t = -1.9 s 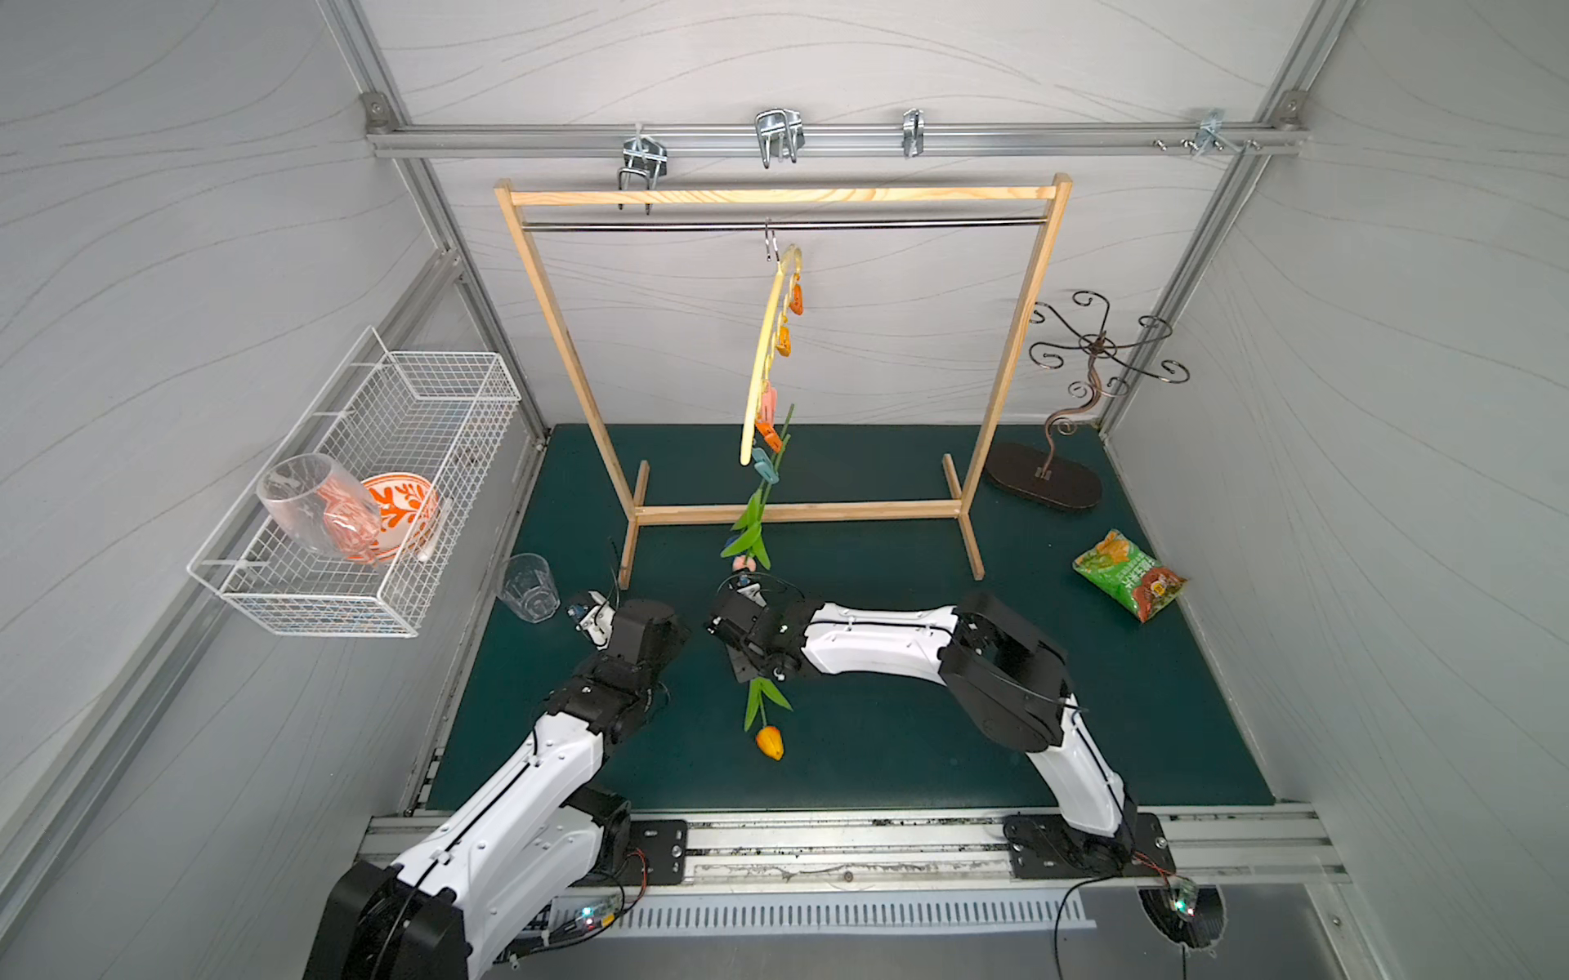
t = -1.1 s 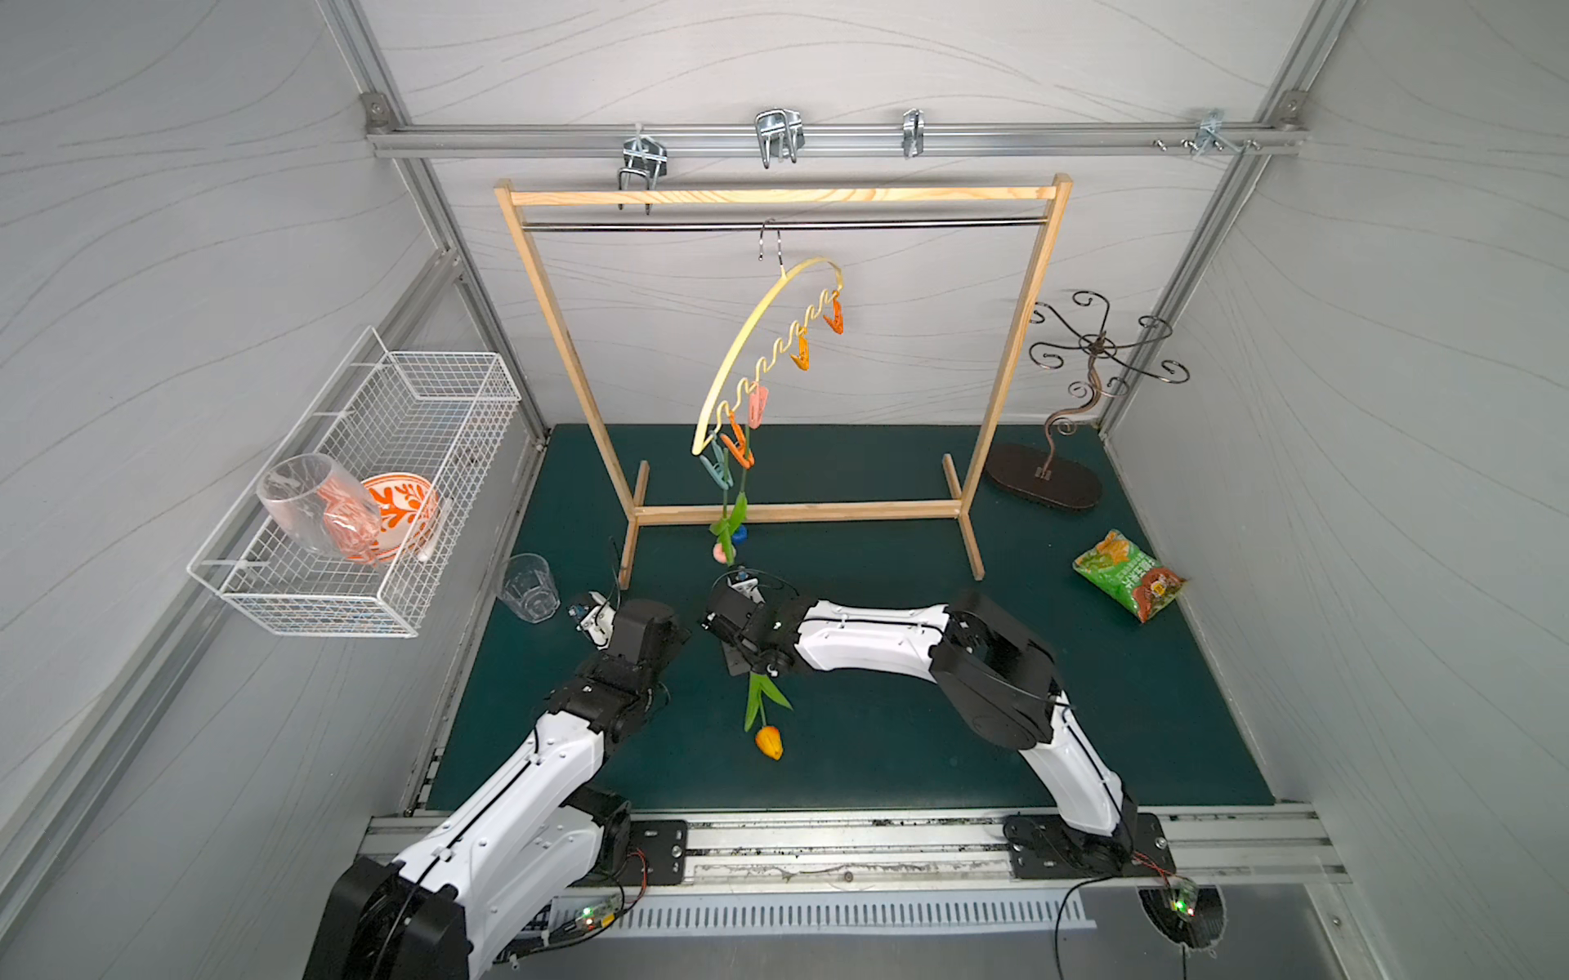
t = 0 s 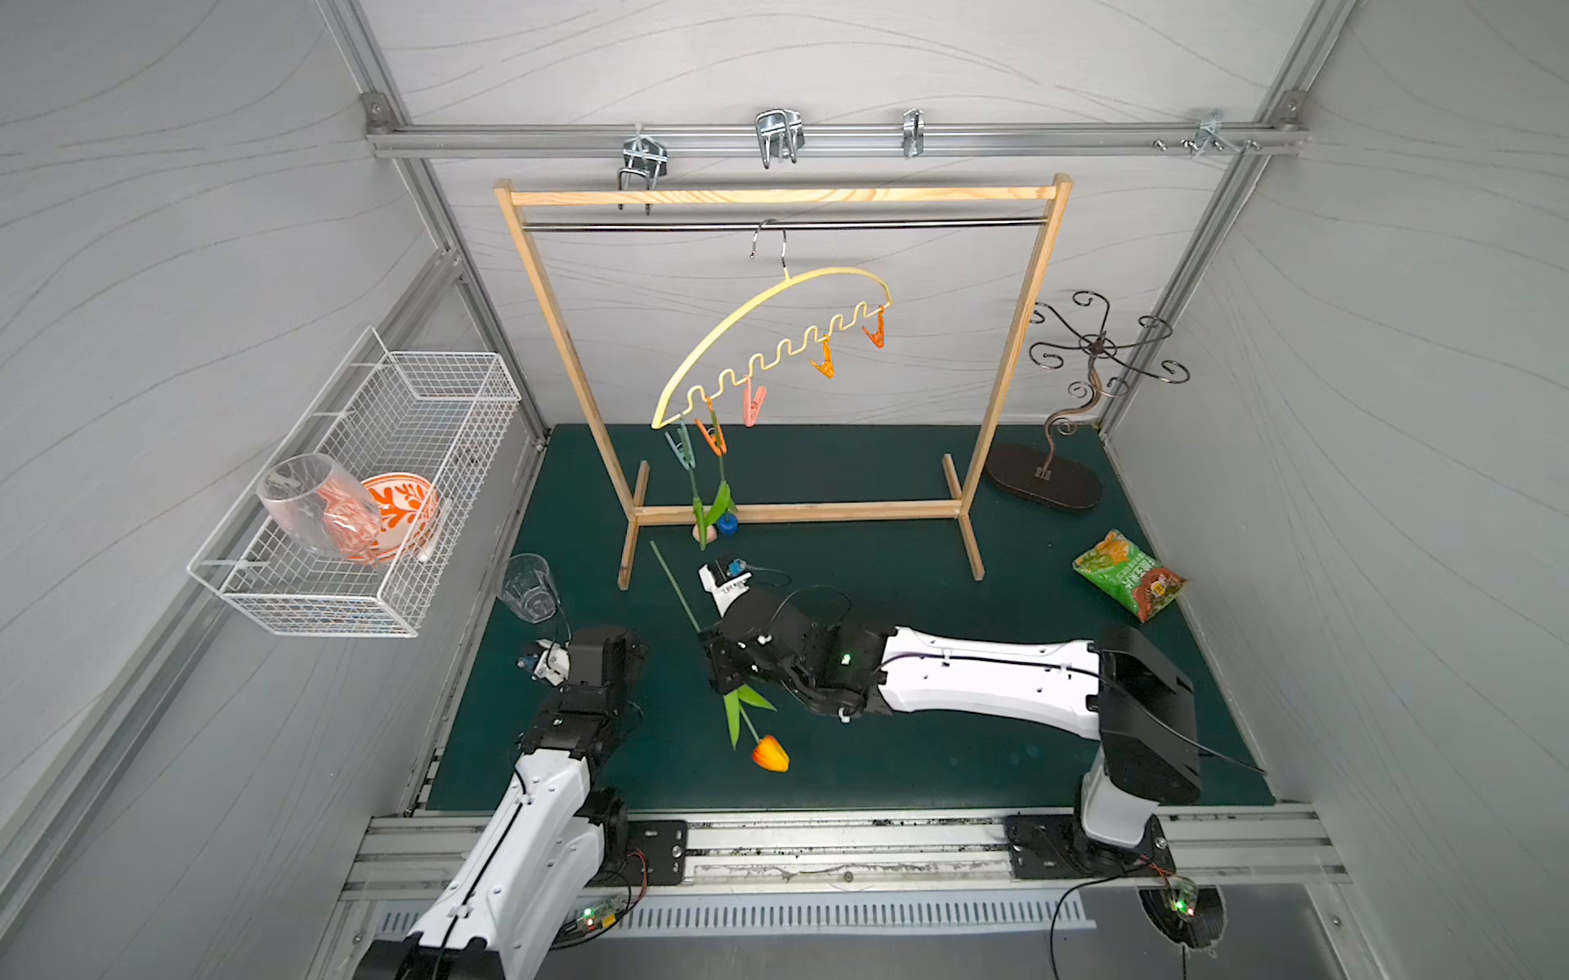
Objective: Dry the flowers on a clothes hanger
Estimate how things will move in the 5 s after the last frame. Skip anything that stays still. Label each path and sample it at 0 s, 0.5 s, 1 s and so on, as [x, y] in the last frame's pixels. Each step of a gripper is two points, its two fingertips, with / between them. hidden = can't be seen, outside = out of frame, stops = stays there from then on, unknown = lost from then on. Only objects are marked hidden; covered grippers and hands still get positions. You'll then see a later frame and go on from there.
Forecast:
orange tulip: [728, 684] [686, 566] [755, 598] [794, 607] [809, 599] [833, 565] [843, 537] stops
yellow clothes hanger with pegs: [767, 348] [770, 338] [792, 343] [804, 348] [786, 350] [782, 341] stops
pink tulip: [701, 510] hidden [748, 500] [777, 505] [810, 507] [843, 496] [833, 519] [860, 490] [841, 502] [851, 500] [858, 492]
blue tulip: [723, 492] hidden [767, 483] [785, 496] [805, 507] [825, 483] [819, 502] [833, 478] stops
left gripper: [618, 652]/[640, 657] [620, 649]/[642, 654] [620, 647]/[642, 652] [634, 629]/[654, 643] [668, 568]/[683, 595] [730, 481]/[743, 510] [794, 409]/[787, 443] [809, 392]/[799, 426] [814, 385]/[802, 419] stops
right gripper: [713, 676]/[726, 671] [677, 544]/[689, 541] [748, 581]/[760, 581] [786, 588]/[798, 587] [799, 584]/[811, 582] [825, 547]/[837, 545] [833, 514]/[846, 512] stops

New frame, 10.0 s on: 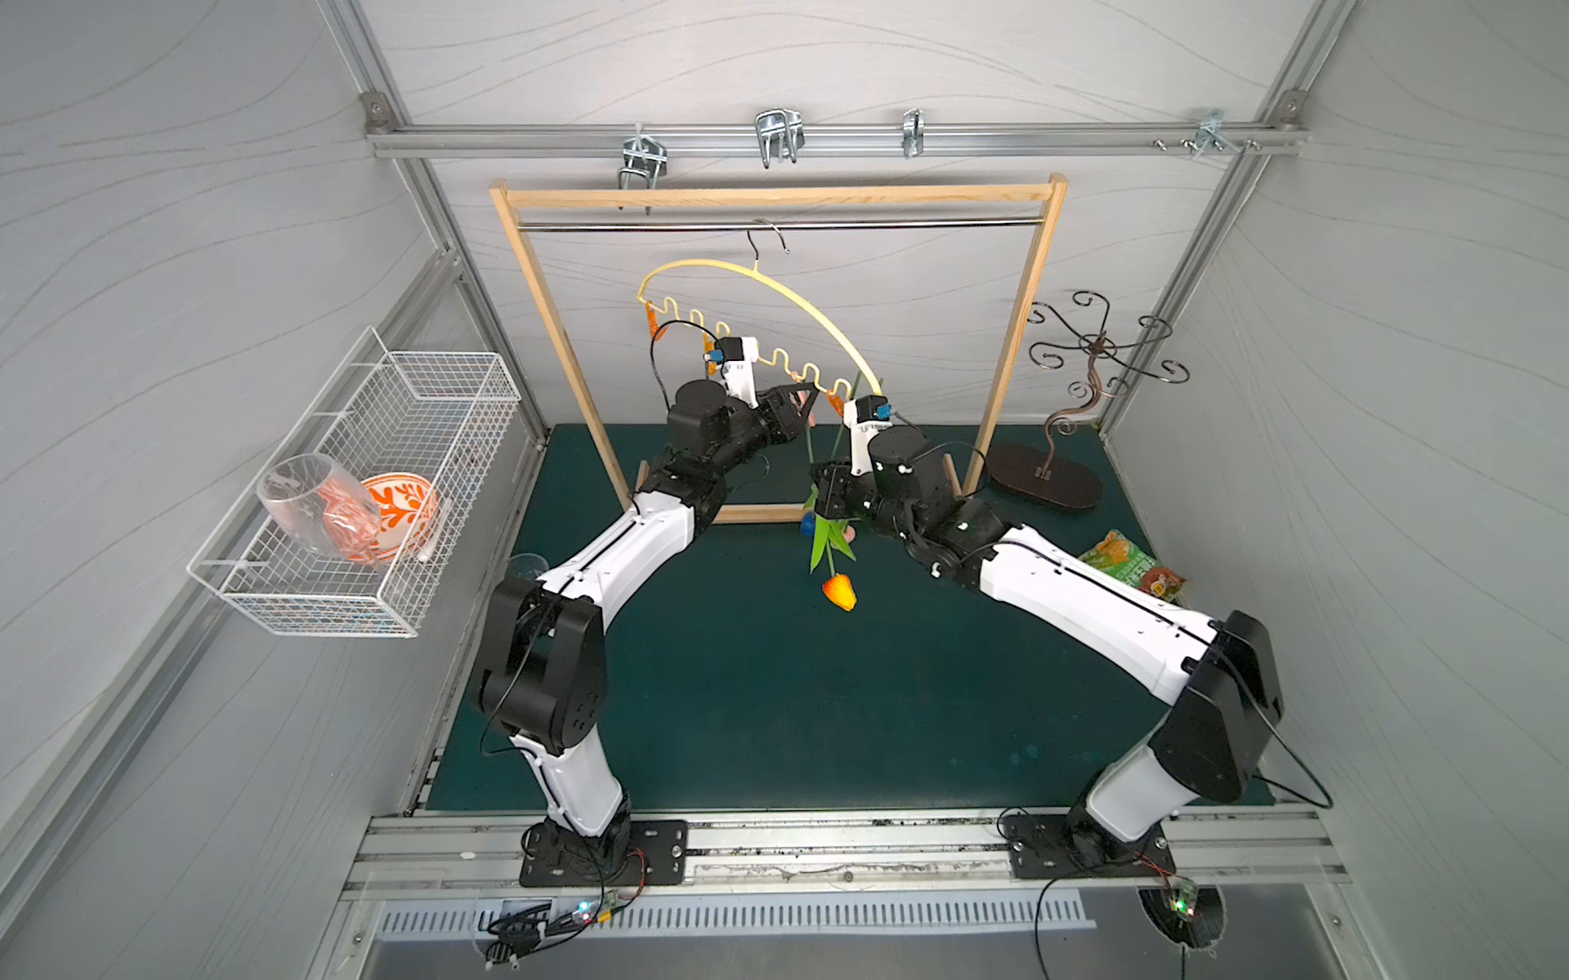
orange tulip: [824, 522] [809, 498] [783, 454] [797, 483] [795, 475] [784, 475] [784, 473] [777, 471] [771, 480] stops
pink tulip: [856, 490] [844, 495] [845, 500] [828, 506] [852, 522] [832, 524] [825, 522] [806, 524] [792, 536] [768, 527] [753, 537]
blue tulip: [819, 488] [813, 492] [816, 495] [803, 502] [835, 490] [828, 490] [812, 498] [799, 498] [785, 507] [772, 500] [760, 507]
left gripper: [816, 385]/[809, 407] [814, 393]/[804, 421] [808, 401]/[798, 434] [801, 407]/[792, 444] [799, 409]/[791, 446] [795, 407]/[788, 444] [759, 438]/[767, 469] [705, 495]/[721, 538] [621, 574]/[689, 577] [580, 612]/[662, 593] [569, 595]/[657, 578]
right gripper: [816, 500]/[829, 497] [811, 492]/[825, 505] [806, 476]/[822, 515] [811, 480]/[826, 517] [812, 479]/[827, 519] [816, 474]/[830, 515] [842, 475]/[860, 520] [893, 538]/[913, 588] [934, 565]/[942, 615] [957, 578]/[964, 613] [995, 578]/[1005, 615]

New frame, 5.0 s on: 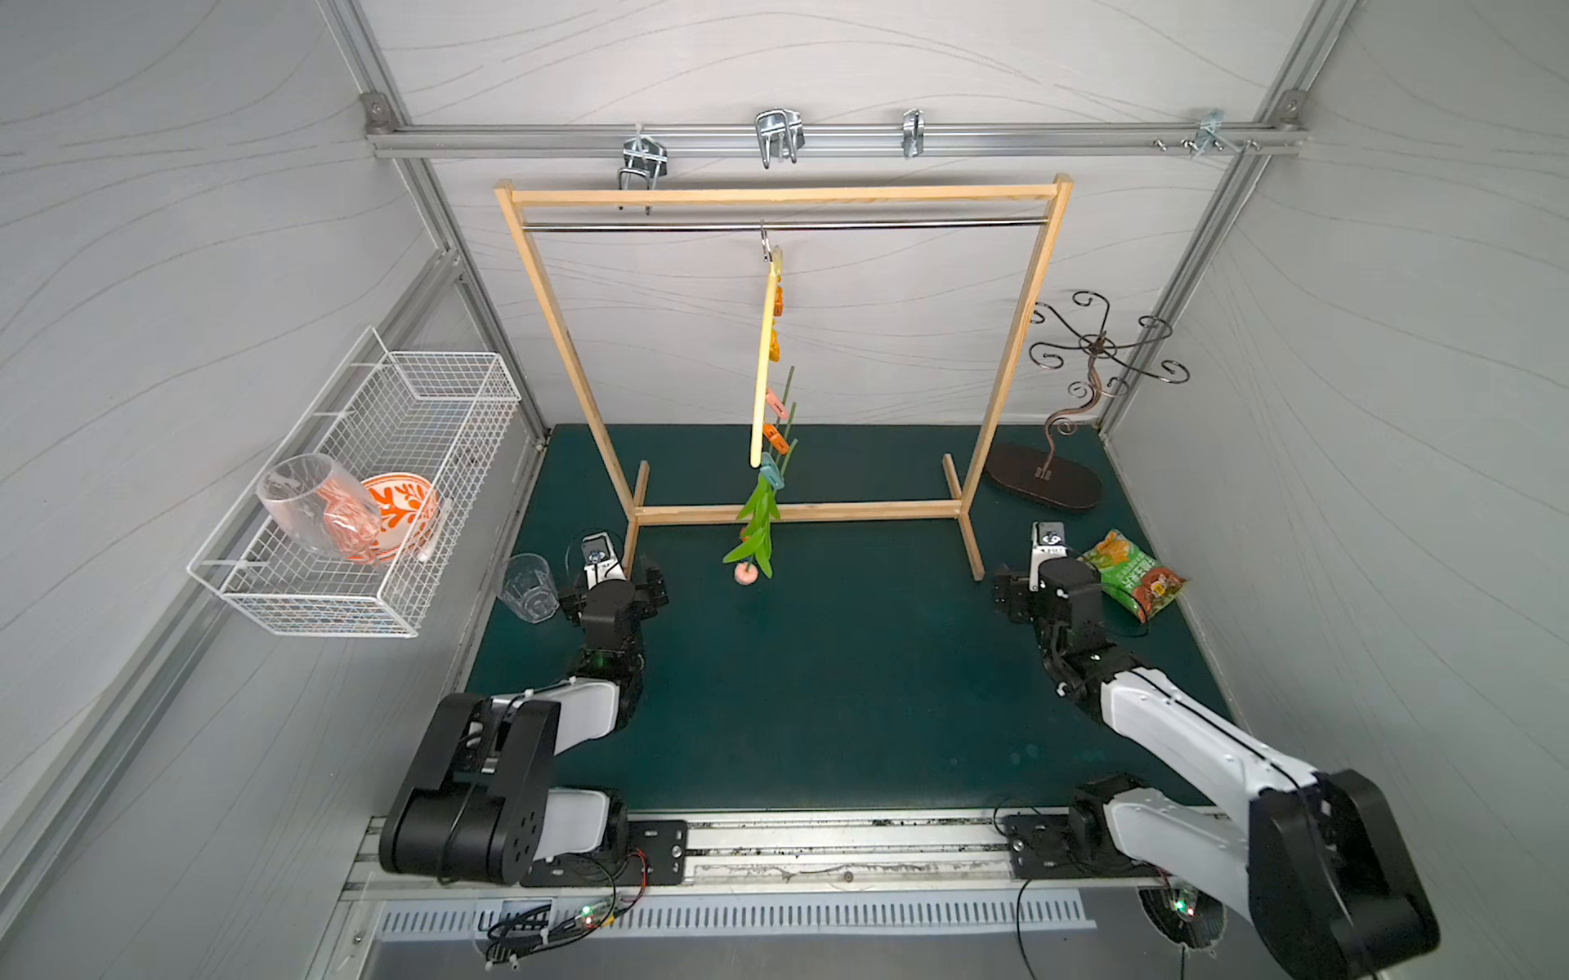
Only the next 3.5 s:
orange tulip: [762, 488] [755, 480] [753, 475] [749, 473] [746, 470] [743, 467] stops
pink tulip: [753, 537] [738, 517] [726, 522] [714, 516] [703, 510] [693, 503] [691, 497] [689, 491]
blue tulip: [760, 507] [748, 497] [740, 502] [733, 496] [725, 490] [718, 484] stops

